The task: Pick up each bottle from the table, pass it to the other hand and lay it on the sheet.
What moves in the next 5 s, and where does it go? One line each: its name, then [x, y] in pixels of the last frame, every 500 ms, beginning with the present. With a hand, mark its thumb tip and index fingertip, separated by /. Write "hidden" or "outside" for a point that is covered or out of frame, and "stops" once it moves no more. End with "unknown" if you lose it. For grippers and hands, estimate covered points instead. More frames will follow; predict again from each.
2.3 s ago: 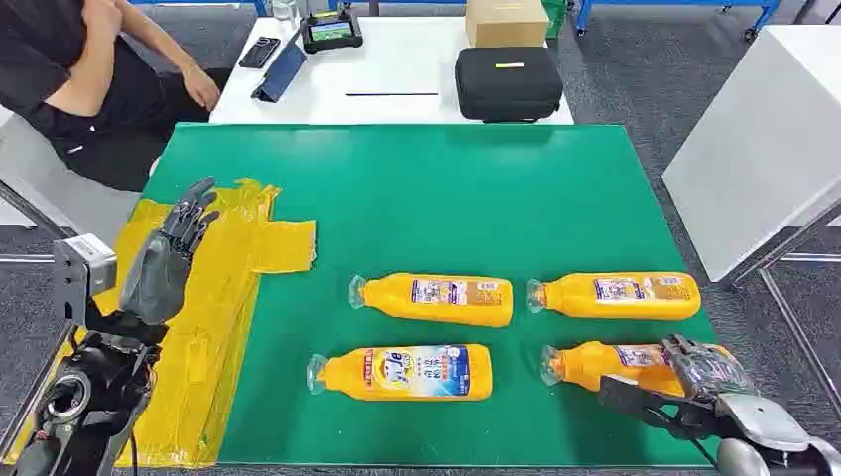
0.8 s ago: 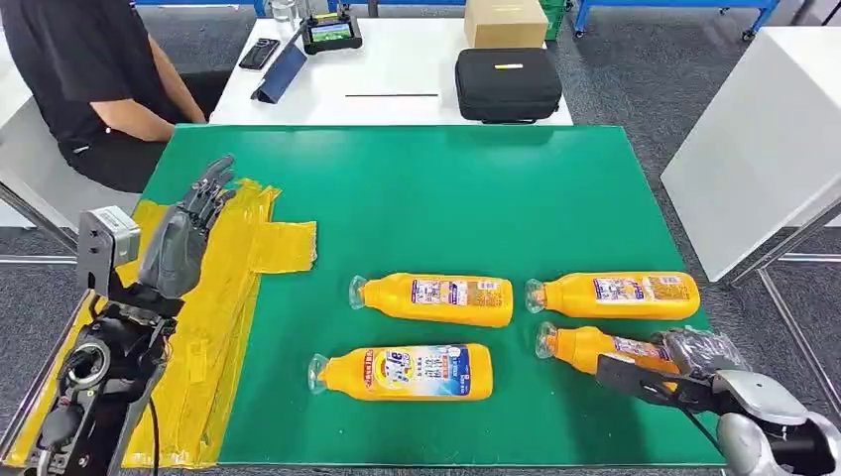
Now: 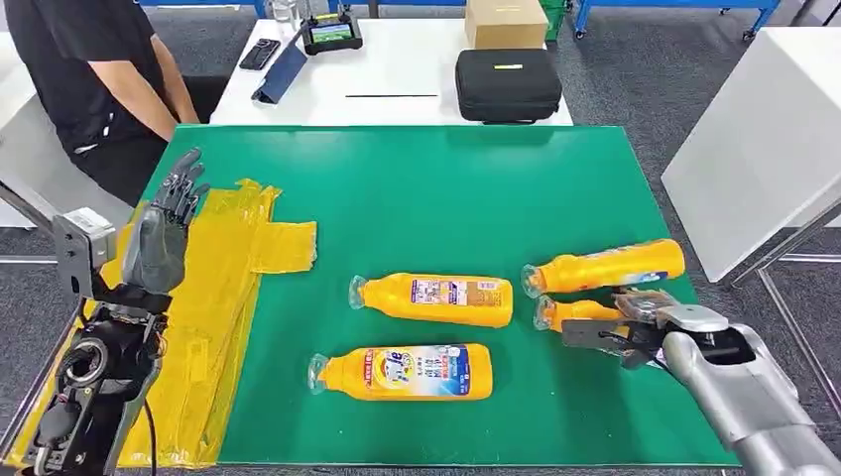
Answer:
orange detergent bottle: [624, 323] [615, 325] [602, 319] [599, 264] [640, 216] [555, 188] [466, 183] [422, 160] [390, 137] [359, 146] [318, 169]
left robot hand: [151, 210]/[197, 151] [149, 214]/[193, 155] [146, 219]/[189, 159] [141, 232]/[179, 168] [188, 250]/[182, 170] [234, 233]/[215, 145] [239, 226]/[223, 138] [244, 227]/[229, 137] [254, 228]/[238, 135] [265, 226]/[243, 133] [271, 212]/[245, 120]
right robot hand: [615, 351]/[615, 296] [604, 348]/[605, 294] [590, 339]/[597, 284] [583, 289]/[613, 226] [616, 242]/[661, 181] [539, 224]/[575, 160] [457, 223]/[478, 153] [421, 207]/[436, 130] [397, 190]/[408, 108] [364, 197]/[372, 117] [323, 216]/[325, 134]
human hand on the left: outside outside outside outside outside [109, 208]/[104, 227] [78, 201]/[69, 222] [67, 201]/[53, 217] [64, 201]/[44, 213] [60, 200]/[40, 212] [58, 198]/[34, 207]
human hand on the right: [197, 117]/[192, 125] [196, 116]/[192, 125] [196, 116]/[192, 125] [195, 117]/[191, 126] [198, 112]/[200, 123] [195, 69]/[201, 79] outside outside outside outside outside

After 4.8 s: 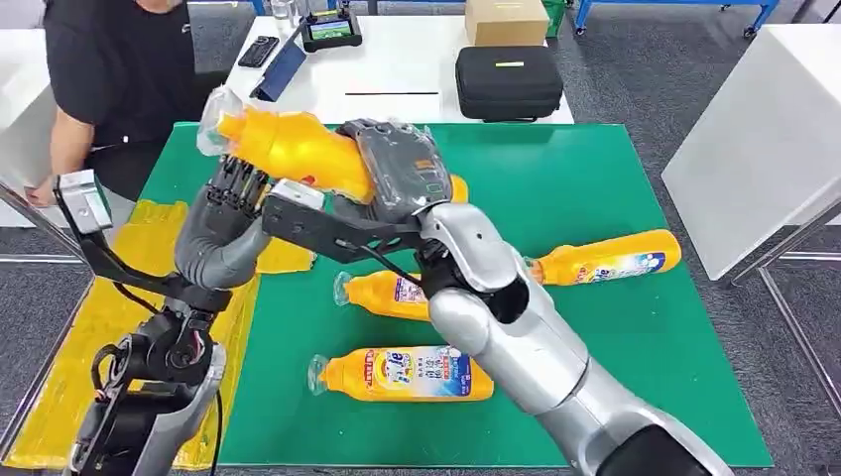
orange detergent bottle: [332, 162] [296, 180] [286, 184] [275, 189] [234, 195] [164, 188] [135, 193] [133, 216] [131, 240] [146, 268] [167, 297]
left robot hand: [269, 221]/[240, 129] [275, 200]/[251, 108] [271, 199]/[252, 122] [267, 197]/[252, 135] [243, 198]/[225, 135] [173, 188]/[141, 123] [155, 195]/[114, 134] [170, 233]/[153, 174] [185, 270]/[192, 214] [193, 298]/[209, 239] [200, 325]/[220, 259]
right robot hand: [334, 210]/[342, 128] [306, 224]/[301, 145] [295, 229]/[285, 149] [285, 234]/[270, 153] [297, 259]/[295, 161] [379, 232]/[411, 145] [447, 192]/[482, 114] [506, 194]/[524, 106] [565, 196]/[567, 98] [567, 203]/[562, 107] [554, 213]/[545, 121]
human hand on the right: outside outside outside outside outside outside [201, 61]/[209, 69] [198, 68]/[204, 81] [196, 75]/[199, 92] stops

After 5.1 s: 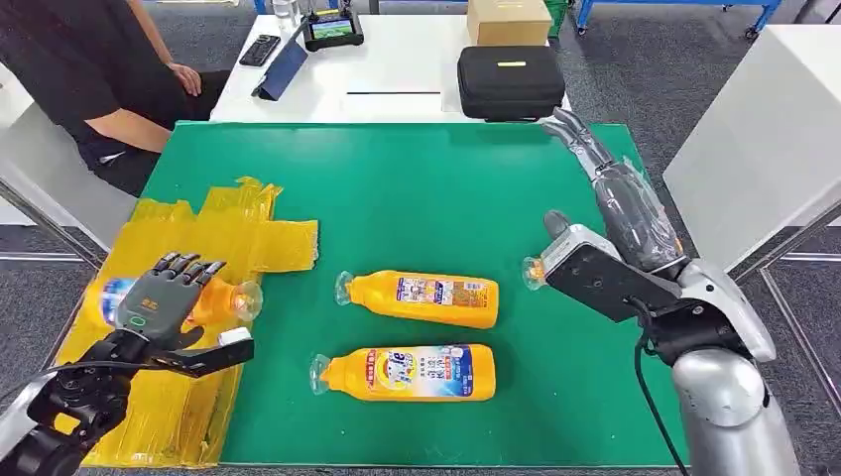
orange detergent bottle: [171, 302] [202, 297] [202, 297] [193, 251] [151, 141] [187, 131] [316, 153] [476, 187] [466, 182] [320, 127] [233, 94]
orange detergent bottle: [405, 372] [405, 372] [405, 372] [405, 372] [405, 372] [405, 372] [405, 373] [404, 378] [403, 385] [406, 380] [418, 336]
orange detergent bottle: [605, 259] [605, 259] [605, 259] [605, 259] [605, 259] [605, 259] [605, 259] [606, 262] [614, 276] [619, 286] [623, 291]
left robot hand: [201, 330]/[222, 263] [223, 345]/[231, 264] [185, 283]/[201, 226] [33, 213]/[78, 145] [31, 202]/[76, 133] [39, 191]/[85, 124] [38, 179]/[89, 112] [35, 173]/[87, 107] [28, 167]/[79, 102] [25, 165]/[78, 102] [48, 178]/[93, 112]
right robot hand: [552, 214]/[541, 124] [539, 221]/[532, 137] [499, 262]/[511, 180] [402, 311]/[402, 234] [383, 346]/[380, 274] [396, 358]/[400, 290] [415, 381]/[420, 315] [428, 401]/[423, 328] [433, 415]/[425, 347] [442, 412]/[431, 345] [452, 379]/[449, 310]
human hand on the left: outside [201, 107]/[208, 116] [179, 230]/[163, 250] [174, 228]/[158, 259] [152, 173]/[171, 200] [182, 152]/[206, 183] [278, 128]/[300, 169] [428, 167]/[447, 198] [420, 172]/[442, 201] [304, 146]/[324, 172] [234, 130]/[254, 155]

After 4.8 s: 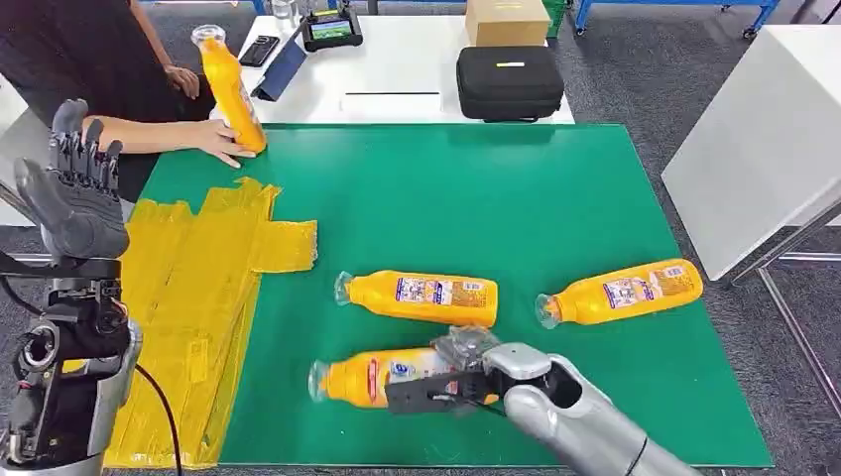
orange detergent bottle: [407, 376] [434, 276] [460, 175] [395, 170] [331, 181] [279, 173] [224, 174] [173, 217] [164, 230] [147, 240] [73, 254]
left robot hand: [22, 164]/[78, 101] [87, 198]/[115, 128] [153, 231]/[153, 154] [207, 235]/[193, 141] [244, 235]/[221, 145] [269, 244]/[239, 159] [273, 251]/[239, 160] [257, 241]/[230, 148] [248, 248]/[241, 179] [222, 255]/[219, 188] [153, 250]/[95, 185]
right robot hand: [448, 410]/[434, 343] [459, 333]/[472, 260] [470, 256]/[510, 177] [429, 240]/[448, 163] [385, 244]/[389, 163] [346, 238]/[348, 156] [300, 242]/[303, 165] [265, 275]/[263, 194] [254, 285]/[252, 206] [264, 297]/[275, 217] [382, 260]/[397, 189]
human hand on the left: [234, 130]/[254, 155] outside outside [201, 107]/[208, 116] [196, 115]/[202, 123] [176, 96]/[185, 108] outside [189, 102]/[198, 119] [194, 102]/[202, 117] [201, 101]/[209, 115] [201, 102]/[209, 114]

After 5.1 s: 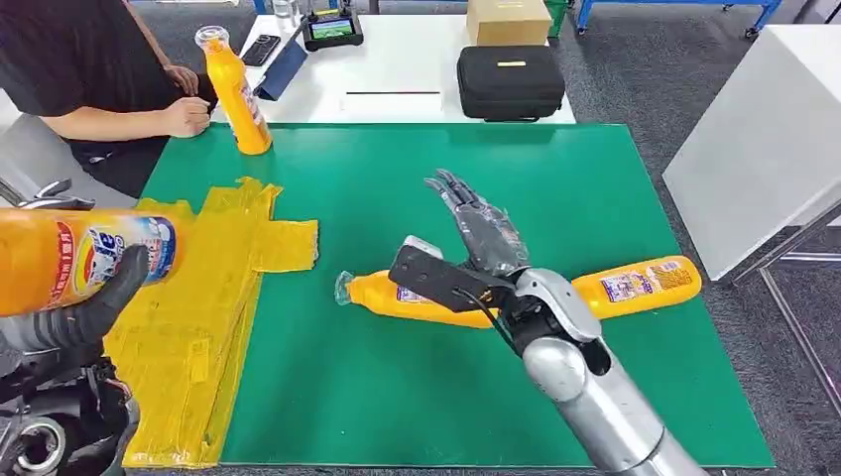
orange detergent bottle: [55, 256] [155, 261] [239, 301] [257, 297] [282, 268] [260, 249] [170, 161] [179, 123] [187, 93] stops
left robot hand: [138, 249]/[66, 184] [156, 304]/[161, 219] [239, 332]/[259, 271] [249, 336]/[266, 272] [253, 327]/[249, 246] [200, 250]/[158, 175] [92, 244]/[104, 161] [72, 233]/[103, 149] [59, 224]/[106, 139] [66, 218]/[120, 134] [56, 215]/[117, 129]
right robot hand: [410, 250]/[426, 181] [475, 238]/[479, 162] [525, 260]/[522, 174] [527, 265]/[523, 184] [512, 278]/[516, 206] [493, 292]/[514, 238] [469, 277]/[498, 232] [448, 288]/[464, 237] [436, 305]/[440, 246] [460, 337]/[451, 268] [474, 345]/[465, 276]
human hand on the left: [201, 103]/[209, 114] [202, 103]/[210, 114] [200, 103]/[208, 114] [200, 103]/[208, 115] [209, 126]/[213, 140] [227, 203]/[217, 219] [147, 150]/[153, 170] [159, 123]/[176, 145] [170, 101]/[195, 122] [183, 98]/[209, 103] [217, 83]/[261, 69]

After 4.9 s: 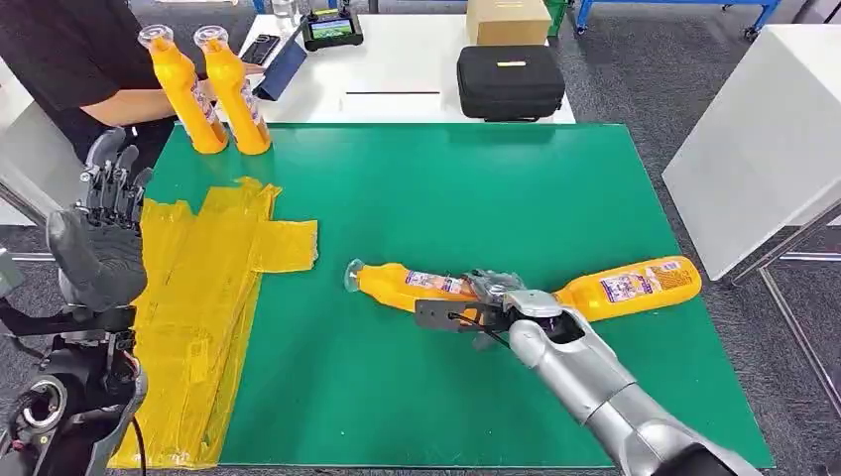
orange detergent bottle: [428, 292] [426, 296] [423, 300] [416, 290] [408, 280] [420, 246] [443, 211] [459, 189] [408, 178] [298, 188] [218, 211]
left robot hand: [58, 216]/[118, 130] [47, 214]/[110, 126] [35, 212]/[101, 122] [46, 227]/[118, 142] [57, 242]/[136, 162] [92, 253]/[150, 175] [149, 258]/[175, 178] [201, 264]/[206, 182] [246, 265]/[237, 176] [255, 255]/[239, 168] [249, 251]/[225, 164]
right robot hand: [473, 346]/[464, 276] [476, 342]/[468, 277] [478, 338]/[473, 279] [472, 332]/[470, 269] [465, 327]/[467, 260] [471, 308]/[483, 236] [486, 286]/[509, 211] [496, 270]/[529, 192] [464, 258]/[485, 177] [387, 259]/[393, 179] [327, 273]/[327, 194]
human hand on the left: [217, 83]/[261, 68] [217, 83]/[260, 70] [217, 83]/[259, 72] [211, 86]/[244, 83] [206, 90]/[230, 95] [202, 92]/[221, 101] [202, 89]/[222, 96] [201, 85]/[223, 89] [197, 65]/[215, 61] [197, 75]/[217, 76] [198, 84]/[219, 84]

